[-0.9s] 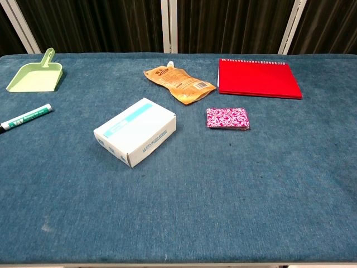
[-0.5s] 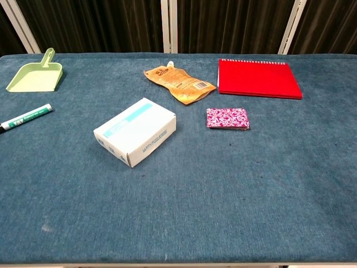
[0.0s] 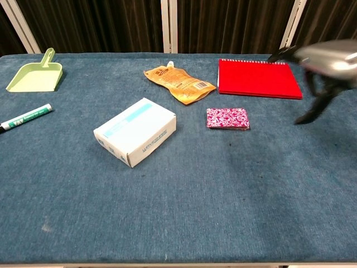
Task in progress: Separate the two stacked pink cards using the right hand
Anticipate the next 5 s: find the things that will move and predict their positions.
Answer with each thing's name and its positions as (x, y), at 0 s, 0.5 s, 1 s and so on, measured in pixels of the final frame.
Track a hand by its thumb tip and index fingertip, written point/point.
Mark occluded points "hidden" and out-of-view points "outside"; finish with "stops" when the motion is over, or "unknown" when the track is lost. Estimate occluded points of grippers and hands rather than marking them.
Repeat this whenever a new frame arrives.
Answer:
pink patterned card: (228, 118) (228, 118) (228, 118) (228, 118) (228, 118) (227, 116) (229, 113) (240, 109) (243, 161) (243, 166) (243, 166)
right robot hand: (296, 122)/(269, 61) (247, 133)/(229, 92) (238, 137)/(225, 103) (231, 133)/(222, 107) (229, 131)/(222, 108) (229, 129)/(222, 107) (231, 124)/(224, 103) (243, 121)/(232, 96) (252, 176)/(231, 149) (260, 184)/(226, 145) (255, 125)/(234, 84)

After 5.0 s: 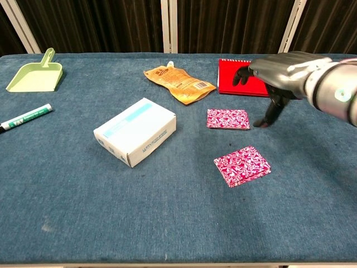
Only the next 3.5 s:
pink patterned card: (228, 119) (228, 119) (228, 119) (228, 119) (228, 118) (229, 113) (260, 101) (296, 124)
right robot hand: (255, 125)/(234, 84) (228, 130)/(219, 102) (230, 133)/(224, 108) (229, 132)/(224, 110) (229, 131)/(224, 109) (228, 126)/(224, 104) (261, 114)/(254, 91) (301, 137)/(289, 114)

